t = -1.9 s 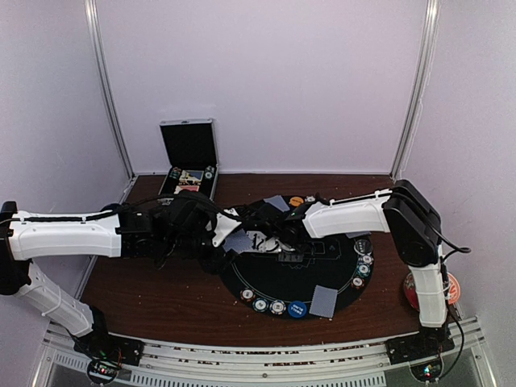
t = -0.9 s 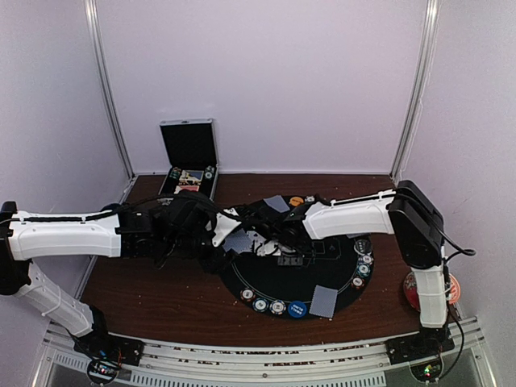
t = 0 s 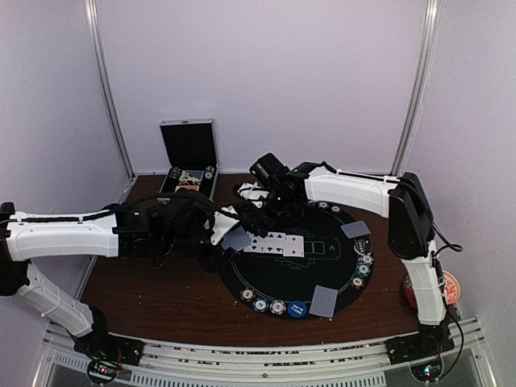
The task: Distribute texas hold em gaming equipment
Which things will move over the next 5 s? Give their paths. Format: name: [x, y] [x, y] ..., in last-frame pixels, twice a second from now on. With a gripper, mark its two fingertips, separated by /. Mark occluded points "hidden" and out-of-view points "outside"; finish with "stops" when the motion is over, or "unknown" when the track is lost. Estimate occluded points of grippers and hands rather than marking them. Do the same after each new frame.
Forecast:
red and black triangular marker: hidden hidden hidden hidden hidden hidden hidden hidden hidden [288, 223] [304, 258]
right gripper: [247, 229]/[257, 220] [229, 230]/[240, 221] [223, 239]/[234, 230] [221, 242]/[231, 234] [220, 245]/[229, 237] [218, 248]/[227, 241] [220, 246]/[226, 240] [224, 238]/[230, 233] [239, 211]/[243, 206] [285, 227]/[290, 222] [304, 264]/[308, 258]

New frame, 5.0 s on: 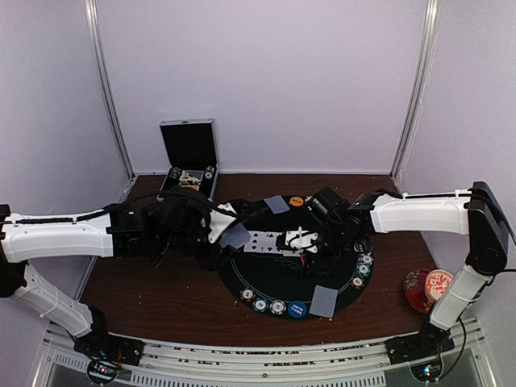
red and black triangular marker: [306, 261] [303, 280] [304, 285] [304, 289] stops
right gripper: [305, 267]/[309, 261] [305, 284]/[309, 278] [306, 290]/[310, 283] [306, 294]/[310, 287] [305, 287]/[309, 279] [299, 260]/[303, 252] [293, 233]/[297, 224] [281, 213]/[283, 205] [251, 214]/[249, 208] [232, 232]/[229, 223] [230, 234]/[227, 226]

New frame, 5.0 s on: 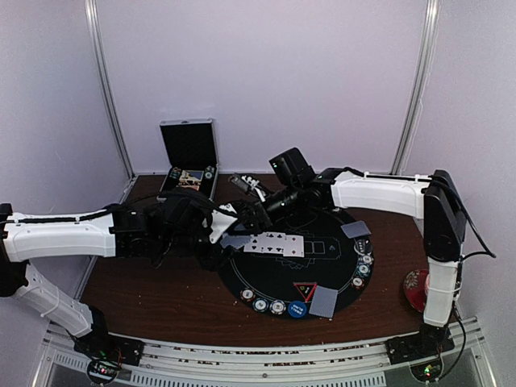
blue-backed playing card: [235, 236] [238, 238] [237, 239] [237, 239] [237, 239] [237, 239] [238, 239] [239, 238] [248, 233] [263, 225] [289, 229]
right gripper: [230, 234]/[227, 226] [235, 233]/[234, 228] [240, 232]/[238, 228] [239, 237]/[235, 227] [232, 246]/[227, 234] [236, 240]/[233, 234] [241, 234]/[240, 231] [244, 232]/[243, 229] [255, 226]/[254, 223] [273, 218]/[271, 215] [297, 221]/[296, 218]

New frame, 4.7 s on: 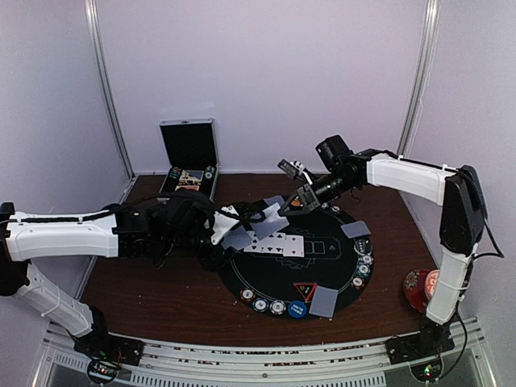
blue-backed playing card: [269, 222] [302, 233] [324, 243] [320, 249] [317, 243] [316, 244] stops
right gripper: [280, 214]/[278, 211] [309, 225]/[307, 222] [327, 234]/[325, 231] [321, 239]/[320, 236] [318, 233]/[316, 230] [316, 235]/[315, 231] [314, 237]/[314, 230] [305, 217]/[309, 208] [286, 200]/[288, 194] [258, 225]/[252, 215] [239, 236]/[234, 225]

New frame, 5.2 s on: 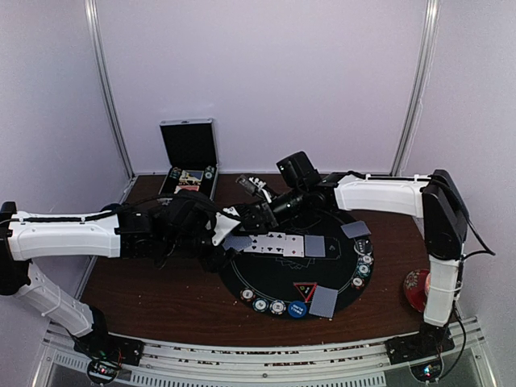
blue-backed playing card: [238, 239] [237, 241] [239, 240] [241, 238] [242, 238] [264, 222] [318, 237] [326, 241] [333, 244] stops
right gripper: [235, 236]/[231, 226] [235, 239]/[231, 231] [240, 238]/[238, 234] [247, 235]/[245, 232] [248, 236]/[247, 233] [274, 219]/[272, 216] [327, 232]/[324, 228] [334, 235]/[332, 231] [339, 237]/[337, 234] stops

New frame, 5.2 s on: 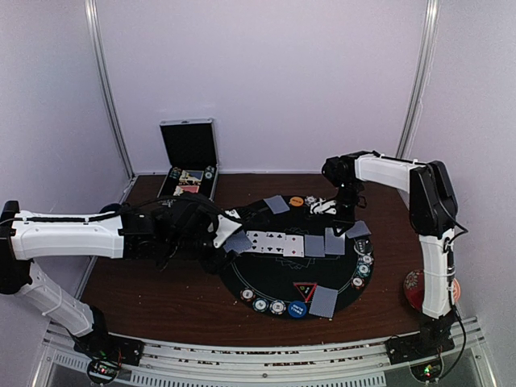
deck of blue-backed cards: [237, 242] [237, 242] [237, 241] [233, 232] [227, 217] [225, 213] [223, 222] [223, 231] stops
left gripper: [249, 224]/[232, 256] [249, 224]/[232, 256] [249, 224]/[232, 256] [244, 217]/[228, 247] [236, 207]/[223, 232] [234, 205]/[222, 229] [232, 215]/[220, 235] [234, 224]/[221, 240] [216, 202]/[208, 221] [173, 193]/[170, 214] [154, 215]/[151, 237]
right gripper: [338, 235]/[336, 231] [338, 237]/[335, 229] [343, 219]/[335, 209] [361, 215]/[347, 201] [383, 229]/[367, 211] [382, 240]/[366, 222] [383, 239]/[367, 221] [383, 239]/[367, 220] [385, 234]/[371, 214] [393, 226]/[386, 203] [399, 223]/[396, 198]

